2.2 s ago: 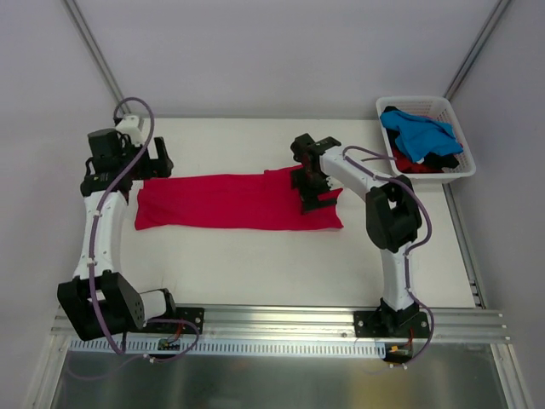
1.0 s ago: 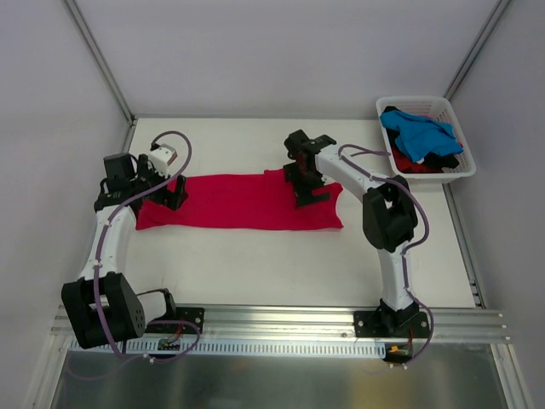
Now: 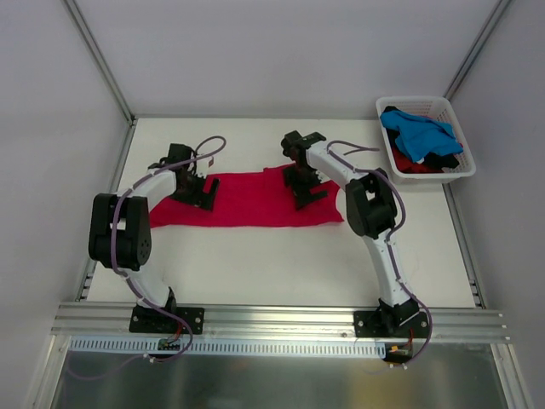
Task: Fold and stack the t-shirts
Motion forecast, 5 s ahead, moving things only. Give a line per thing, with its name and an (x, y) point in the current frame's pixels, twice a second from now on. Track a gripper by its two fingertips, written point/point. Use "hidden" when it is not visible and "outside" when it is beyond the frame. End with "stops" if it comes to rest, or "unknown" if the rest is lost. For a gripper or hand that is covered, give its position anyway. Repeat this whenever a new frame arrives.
red t-shirt: (243, 199) (244, 199) (256, 212) (265, 227) (266, 227) (266, 226) (266, 222) (270, 217) stops
robot's left gripper: (188, 202)/(212, 210) (202, 218)/(226, 222) (240, 246)/(265, 248) (269, 265)/(294, 271) (257, 241)/(283, 245) (235, 269)/(261, 273) (248, 271)/(274, 271) (259, 266)/(285, 266) (251, 221)/(280, 219) (226, 266)/(248, 257) (226, 297)/(240, 287)
robot's right gripper: (289, 187)/(299, 208) (289, 181)/(304, 200) (289, 176)/(309, 190) (276, 168)/(300, 175) (285, 155)/(311, 157) (280, 184)/(306, 184) (269, 174)/(294, 177) (273, 165)/(296, 169) (279, 131)/(306, 132) (312, 251)/(336, 255) (298, 295)/(314, 299)

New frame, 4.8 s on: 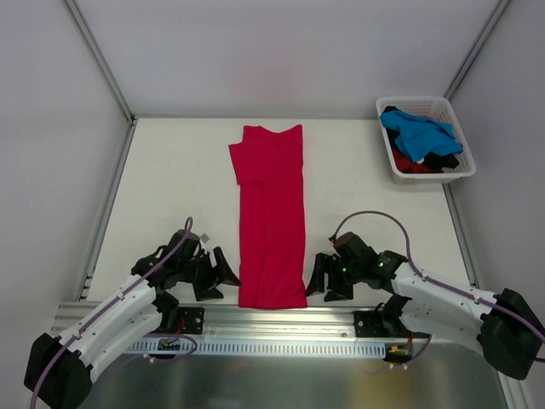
red t-shirt: (271, 216) (271, 216) (271, 216) (271, 216) (271, 216) (271, 210) (271, 195) (270, 187) (270, 184) stops
robot's left gripper: (223, 294)/(240, 283) (228, 306)/(241, 298) (231, 301)/(242, 294) (236, 300)/(245, 295) (239, 301)/(241, 300) (243, 287)/(244, 287) (242, 249)/(243, 249) (241, 215)/(242, 215) (245, 198)/(246, 198) (244, 191)/(245, 191) (242, 186)/(250, 183)
robot's right gripper: (305, 294)/(324, 298) (294, 299)/(306, 303) (294, 302)/(301, 304) (298, 304)/(303, 306) (298, 307)/(298, 307) (296, 294)/(296, 294) (297, 249)/(297, 249) (292, 209)/(292, 209) (290, 197)/(290, 197) (290, 188)/(290, 188) (289, 183)/(292, 184)

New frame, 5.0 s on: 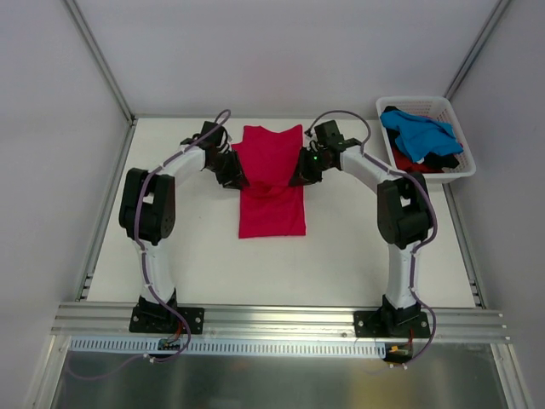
red t-shirt: (270, 181) (270, 181) (270, 181) (270, 181) (270, 181) (270, 183) (270, 193) (269, 203) (268, 204) (266, 200) (265, 196)
robot's left gripper: (243, 188)/(248, 185) (230, 163)/(248, 154) (226, 238)/(245, 231) (232, 238)/(246, 232) (240, 233)/(243, 232) (237, 228)/(238, 227) (236, 243)/(237, 243) (229, 268)/(230, 267) (231, 207)/(232, 207) (236, 181)/(236, 181) (239, 173)/(239, 172)
robot's right gripper: (290, 184)/(291, 185) (282, 164)/(301, 167) (294, 238)/(316, 238) (300, 232)/(310, 233) (301, 232)/(301, 232) (306, 230)/(306, 230) (303, 248)/(303, 248) (310, 273)/(310, 273) (311, 219)/(311, 219) (310, 187)/(310, 187) (307, 179)/(307, 179)

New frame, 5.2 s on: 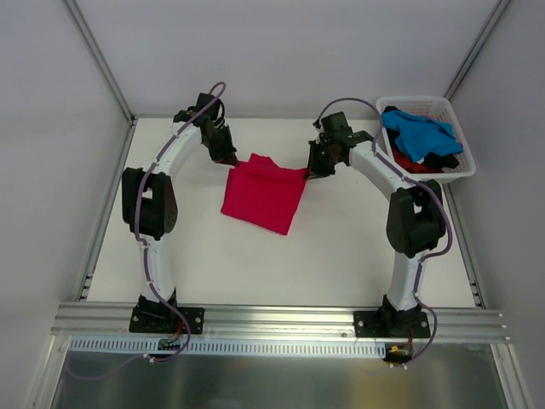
red t-shirt: (265, 193) (265, 181) (270, 174) (270, 174) (270, 174) (270, 174) (269, 174) (268, 174) (215, 161) (178, 149) (165, 145)
robot's left gripper: (237, 164)/(238, 164) (240, 147)/(241, 146) (238, 148)/(259, 139) (210, 136)/(235, 131) (218, 172)/(241, 168) (230, 170)/(250, 166) (240, 168)/(251, 164) (240, 169)/(241, 169) (186, 161)/(186, 160) (146, 139)/(147, 139) (140, 146)/(140, 145)
robot's right gripper: (306, 178)/(306, 178) (306, 170)/(306, 170) (304, 159)/(316, 162) (297, 163)/(320, 169) (292, 189)/(315, 198) (315, 177)/(340, 188) (329, 175)/(353, 187) (334, 178)/(359, 190) (337, 163)/(362, 175) (335, 151)/(360, 161) (332, 141)/(356, 151)

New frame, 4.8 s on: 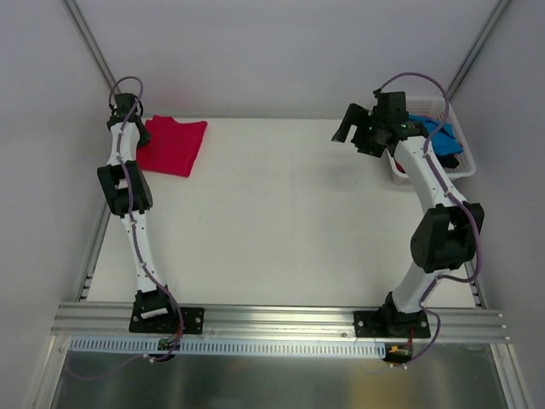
red t-shirt: (169, 146) (158, 144) stops
robot's left gripper: (143, 146)/(144, 145) (131, 145)/(131, 145) (127, 153)/(147, 140) (137, 112)/(164, 98) (149, 142)/(176, 129) (143, 146)/(166, 132) (144, 146)/(168, 131) (163, 136)/(191, 127) (165, 178)/(194, 173) (160, 192)/(190, 186) (159, 190)/(189, 184)
robot's right gripper: (334, 139)/(358, 149) (332, 142)/(355, 152) (328, 138)/(351, 148) (321, 132)/(343, 140) (317, 119)/(337, 126) (317, 122)/(336, 129) (318, 122)/(338, 129) (343, 114)/(364, 124) (362, 148)/(389, 155) (365, 162)/(392, 169) (366, 164)/(394, 169)

